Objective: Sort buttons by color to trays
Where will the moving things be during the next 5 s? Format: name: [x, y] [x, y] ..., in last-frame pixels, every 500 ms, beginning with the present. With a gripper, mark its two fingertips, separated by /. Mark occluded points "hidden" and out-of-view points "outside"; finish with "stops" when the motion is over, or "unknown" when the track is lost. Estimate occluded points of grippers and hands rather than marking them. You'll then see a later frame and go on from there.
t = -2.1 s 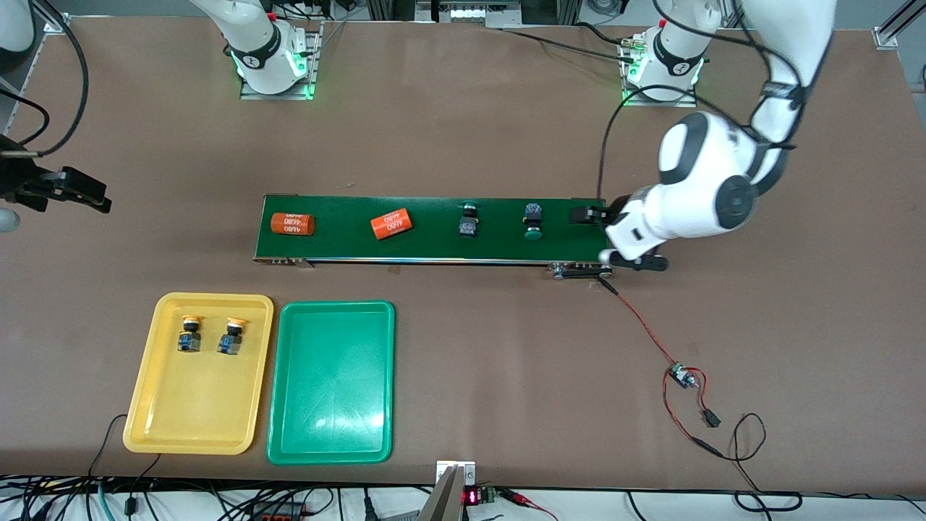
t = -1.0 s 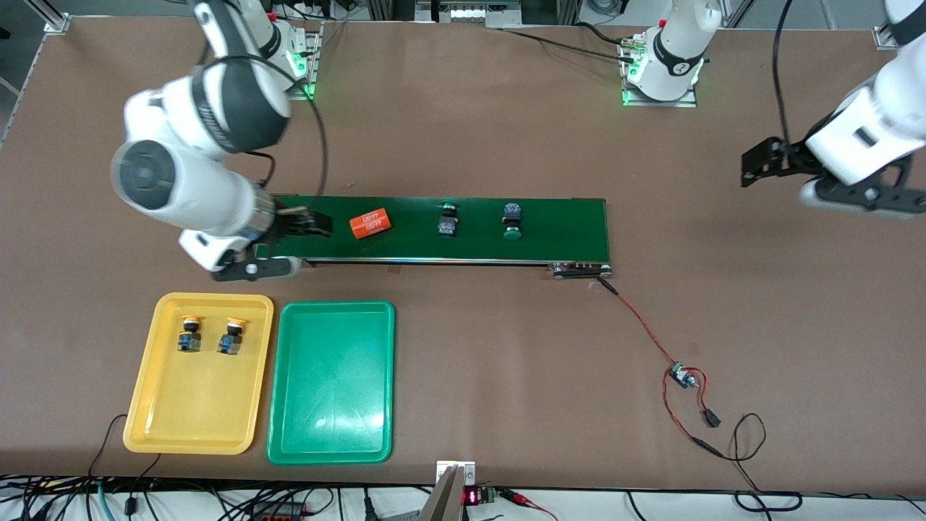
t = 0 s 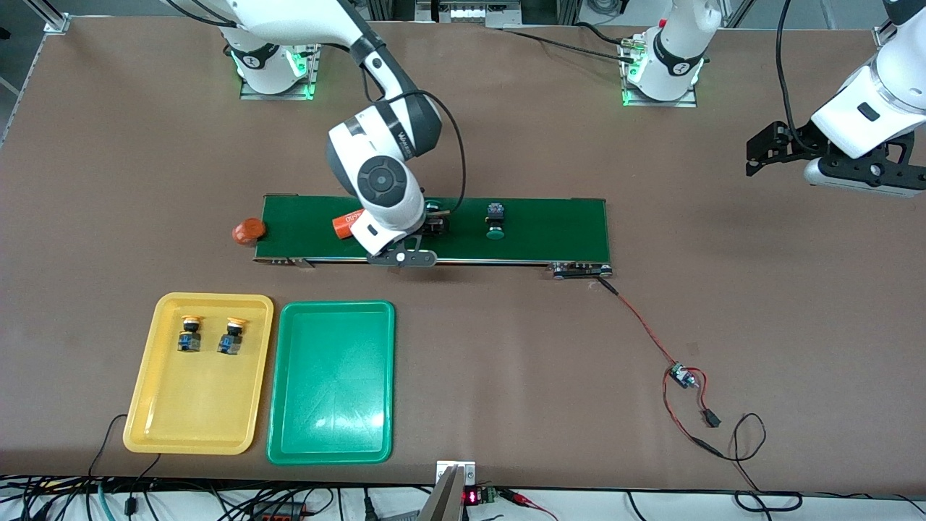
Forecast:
orange cylinder: [247, 232] [231, 231] [222, 230] stops
orange cylinder: [352, 223] [343, 223] [335, 223] [326, 223] [320, 223] hidden hidden [295, 223] [289, 223] hidden hidden
green push button with black body: [431, 220] hidden hidden hidden [331, 294] hidden hidden [315, 338] stops
green push button with black body: [495, 221] [486, 221] [477, 221] [469, 221] [461, 221] [453, 220] [445, 220] [438, 220] [429, 220] [424, 220] hidden
robot's left gripper: [748, 171]/[807, 180] [748, 171]/[807, 180] [748, 171]/[807, 180] [747, 172]/[805, 182] [745, 175]/[802, 185] [745, 178]/[803, 187] [745, 178]/[803, 188] [745, 178]/[803, 188] [750, 187]/[808, 201] stops
robot's right gripper: [393, 231]/[433, 233] [399, 224]/[438, 227] [403, 225]/[421, 227] [392, 249]/[410, 252] [334, 288]/[351, 293] [327, 311]/[344, 315] [299, 333]/[316, 336] [303, 344]/[323, 346] [294, 327]/[334, 336] [342, 268]/[382, 279] [392, 223]/[429, 235]

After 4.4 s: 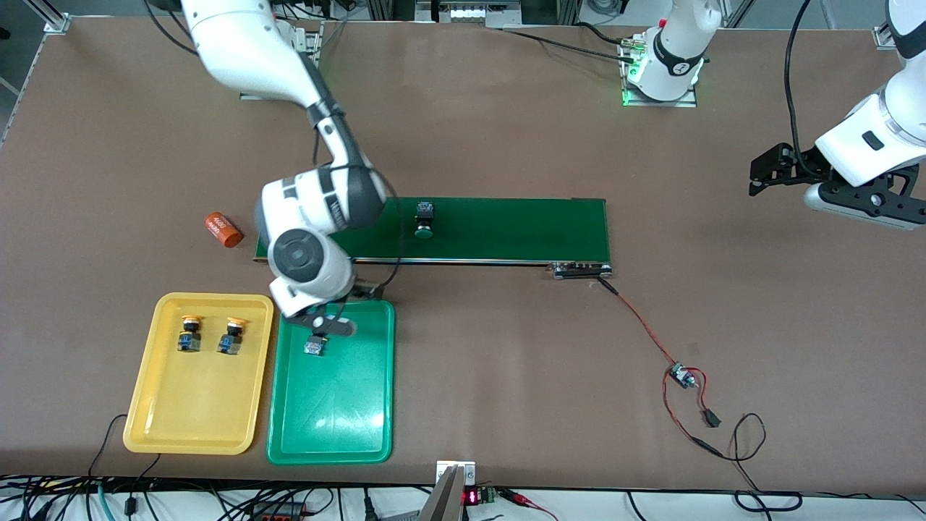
orange cylinder: hidden hidden hidden [256, 224] [239, 241] [228, 273] stops
green push button with black body: [424, 220] hidden hidden hidden hidden hidden [343, 266] [336, 303] [345, 326] [352, 335] [353, 336]
robot's left gripper: [752, 191]/[810, 205] [751, 191]/[809, 205] [751, 191]/[809, 206] [755, 192]/[813, 206] [758, 192]/[816, 206] [768, 199]/[826, 215] [765, 199]/[823, 217] [765, 199]/[823, 217] [766, 199]/[823, 217] [788, 197]/[844, 211] [851, 180]/[911, 188]
robot's right gripper: [326, 285]/[366, 295] [382, 232]/[420, 244] [388, 219]/[424, 232] [383, 221]/[410, 230] [386, 221]/[399, 225] [376, 230]/[389, 233] [330, 271]/[344, 274] [316, 313]/[331, 313] [329, 338]/[343, 337] [337, 344]/[350, 343] [325, 339]/[362, 338]

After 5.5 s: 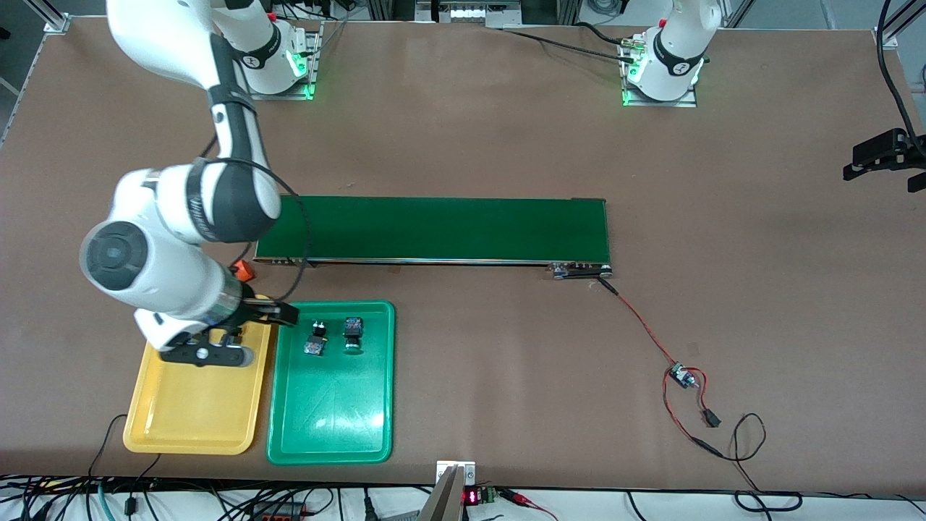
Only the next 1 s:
robot's left gripper: [845, 176]/[905, 187] [838, 178]/[896, 191] [829, 180]/[886, 194]
robot's right gripper: [240, 318]/[287, 322] [149, 304]/[200, 313] [51, 265]/[103, 273]

